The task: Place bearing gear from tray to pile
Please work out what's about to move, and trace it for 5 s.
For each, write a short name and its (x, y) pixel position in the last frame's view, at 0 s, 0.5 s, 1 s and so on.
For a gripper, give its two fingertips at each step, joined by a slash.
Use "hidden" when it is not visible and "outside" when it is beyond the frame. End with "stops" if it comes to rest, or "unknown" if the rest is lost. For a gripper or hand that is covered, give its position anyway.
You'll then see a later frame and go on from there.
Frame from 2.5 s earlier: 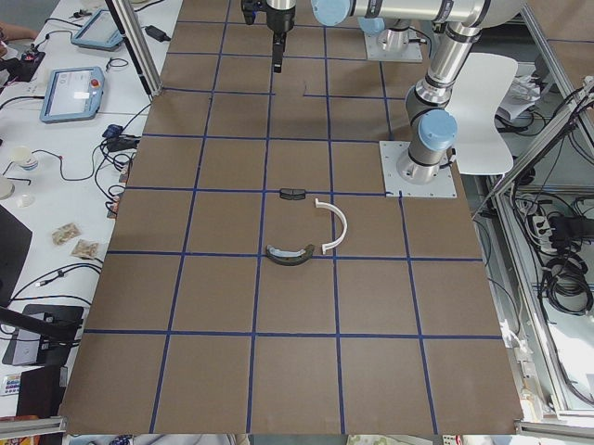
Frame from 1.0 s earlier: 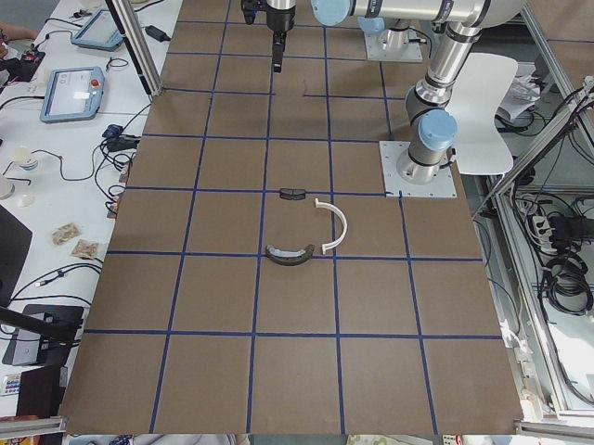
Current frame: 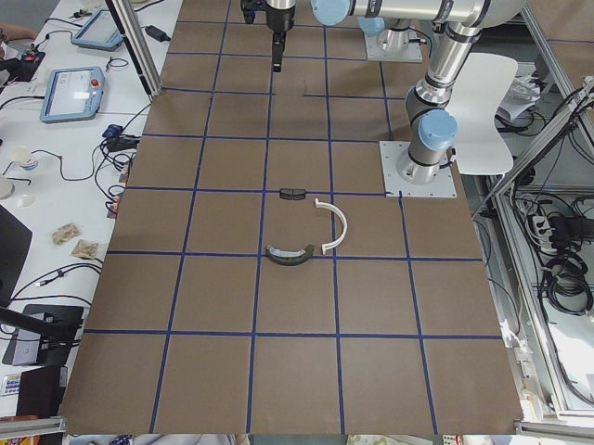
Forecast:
robot's left gripper: (277, 72)/(280, 53) (277, 72)/(280, 53) (277, 72)/(280, 53) (278, 72)/(280, 53) (278, 72)/(281, 54) (278, 73)/(281, 54) (279, 73)/(281, 55) (279, 74)/(281, 55) (276, 74)/(278, 55) (265, 75)/(268, 57) (261, 85)/(264, 69)
robot's right gripper: outside outside outside outside (252, 32)/(254, 29) (262, 78)/(266, 75) (268, 89)/(272, 86) (260, 84)/(271, 75) (248, 43)/(259, 31) outside outside

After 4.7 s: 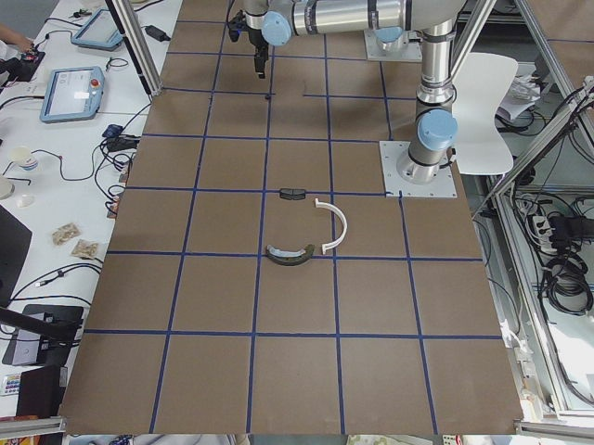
small black bearing gear: (267, 96) (267, 96) (267, 96) (267, 96) (267, 96) (267, 97) (264, 100) (260, 107) (257, 136) (259, 164) (275, 192)
small black bearing gear: hidden hidden hidden hidden hidden hidden hidden hidden hidden (259, 42) (261, 69)
robot's left gripper: (263, 77)/(266, 60) (260, 88)/(263, 72) (267, 94)/(268, 80) (269, 98)/(270, 84) (269, 100)/(270, 85) (270, 100)/(270, 90) (268, 100)/(268, 96) (261, 106)/(261, 103) (255, 132)/(256, 127) (266, 179)/(268, 173) (286, 217)/(288, 210)
robot's right gripper: outside outside outside outside outside outside outside outside (263, 10)/(263, 8) (260, 56)/(261, 53) (268, 85)/(270, 81)

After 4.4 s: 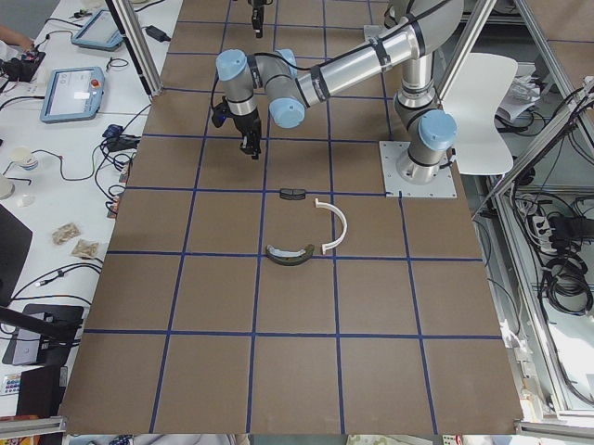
small black bearing gear: (255, 157) (271, 185) (287, 214) (294, 227) stops
small black bearing gear: (259, 35) (261, 62) (263, 89) (264, 101) (264, 101) (264, 101) (264, 101) (264, 101) (264, 101) (264, 101) (267, 129)
robot's left gripper: (260, 166)/(261, 161) (283, 210)/(285, 204) (287, 225)/(290, 212) (251, 177)/(259, 159) (246, 126)/(249, 110) (252, 106)/(252, 93) (260, 100)/(258, 87) (265, 107)/(263, 94) (265, 107)/(264, 97) (265, 106)/(264, 102) (257, 112)/(257, 108)
robot's right gripper: (259, 43)/(260, 41) (267, 82)/(268, 79) (266, 90)/(271, 80) (257, 70)/(265, 57) (254, 12)/outside outside outside stops

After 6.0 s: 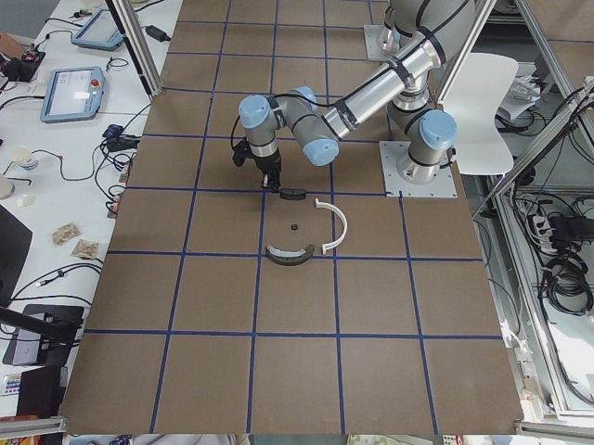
small black bearing gear: (274, 189) (287, 207) (296, 218) (298, 220) stops
robot's left gripper: (281, 202)/(283, 196) (297, 216)/(298, 210) (298, 220)/(300, 214) (296, 222)/(297, 216) (293, 225)/(296, 212) (274, 202)/(282, 181) (260, 135)/(267, 114) (270, 86)/(273, 67) (280, 69)/(282, 52) stops

